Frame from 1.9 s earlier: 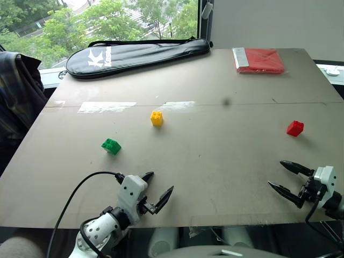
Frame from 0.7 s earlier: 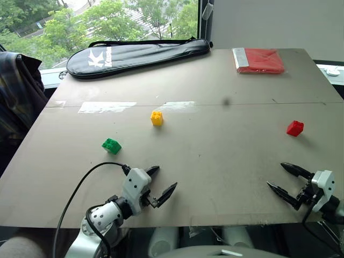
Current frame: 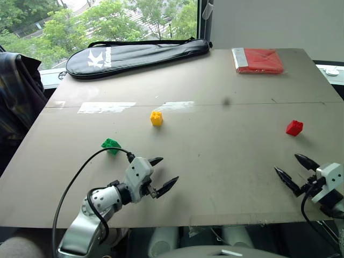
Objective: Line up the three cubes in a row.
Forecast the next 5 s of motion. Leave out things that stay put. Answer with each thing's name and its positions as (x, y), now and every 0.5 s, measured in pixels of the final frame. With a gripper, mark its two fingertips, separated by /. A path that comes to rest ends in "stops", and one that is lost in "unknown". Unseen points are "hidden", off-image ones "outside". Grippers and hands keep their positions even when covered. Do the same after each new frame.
red cube: (295, 128) (295, 128) (295, 127) (256, 142) (248, 150) (242, 151) (240, 147) (240, 145) (241, 145) stops
left gripper: (163, 158)/(179, 176) (182, 138)/(192, 164) (187, 141)/(196, 170) (181, 147)/(189, 175) (181, 154)/(187, 182) (182, 156)/(186, 185) (180, 149)/(187, 178) (183, 142)/(190, 171) (156, 144)/(169, 165) (120, 149)/(141, 160) (89, 149)/(117, 153)
right gripper: (295, 154)/(274, 167) (310, 127)/(285, 124) (301, 124)/(289, 125) (259, 137)/(249, 143) (248, 142)/(244, 154) (239, 143)/(239, 157) (235, 139)/(238, 162) (238, 138)/(240, 163) (247, 139)/(250, 166) (257, 140)/(262, 169) (264, 141)/(270, 174)

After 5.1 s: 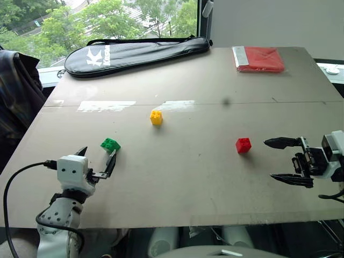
green cube: (111, 146) (111, 146) (113, 146) (177, 137) (217, 142) (219, 145) stops
left gripper: (87, 146)/(116, 149) (102, 141)/(124, 148) (107, 144)/(123, 146) (176, 133)/(183, 143) (218, 138)/(222, 150) (219, 140)/(223, 153) (219, 133)/(222, 154) (199, 112)/(205, 134) (155, 92)/(174, 105) (150, 117)/(170, 120) (152, 117)/(165, 119)
right gripper: (263, 142)/(270, 175) (261, 142)/(266, 175) (259, 141)/(265, 176) (268, 141)/(271, 173) (276, 145)/(276, 176) (277, 144)/(276, 174) (277, 143)/(276, 173) (277, 137)/(274, 166) (278, 129)/(273, 154) (281, 130)/(275, 155) (281, 130)/(276, 155)

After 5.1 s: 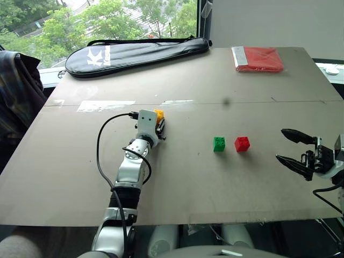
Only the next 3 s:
yellow cube: (159, 117) (183, 130) (189, 144) (194, 143) stops
left gripper: (153, 117)/(164, 118) (181, 128)/(189, 134) (189, 140)/(192, 150) (193, 138)/(196, 149) (195, 135)/(196, 157) (182, 138)/(185, 158) (159, 156)/(170, 175)
right gripper: (281, 130)/(276, 155) (279, 133)/(275, 159) (280, 137)/(276, 164) (279, 141)/(275, 169) (280, 141)/(276, 169) (279, 141)/(274, 168) (275, 147)/(268, 171)

